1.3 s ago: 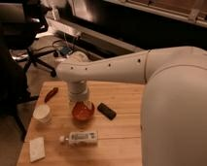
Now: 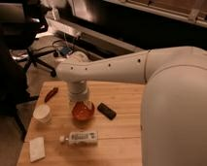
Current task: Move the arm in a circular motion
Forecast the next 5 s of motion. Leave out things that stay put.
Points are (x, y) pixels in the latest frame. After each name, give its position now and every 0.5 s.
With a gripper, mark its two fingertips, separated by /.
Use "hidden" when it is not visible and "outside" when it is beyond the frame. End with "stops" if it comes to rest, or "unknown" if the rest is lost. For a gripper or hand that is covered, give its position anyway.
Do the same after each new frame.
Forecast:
robot's right gripper: (73, 109)/(93, 107) (73, 109)/(93, 107) (70, 107)/(90, 104) (60, 91)/(78, 86) (79, 71)/(95, 67) (115, 74)/(133, 72) (107, 99)/(125, 95) (72, 119)/(90, 108) (53, 106)/(68, 94) (56, 78)/(71, 68) (97, 68)/(113, 64)

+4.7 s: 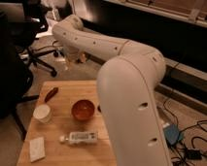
robot's right gripper: (69, 70)/(85, 62) (113, 73)/(131, 70) (118, 97)/(136, 92) (91, 122)/(109, 110) (54, 116)/(71, 104) (50, 89)/(65, 78) (77, 71)/(92, 62) (119, 81)/(137, 77) (113, 108)/(132, 103) (77, 132)/(96, 120) (52, 118)/(69, 107)

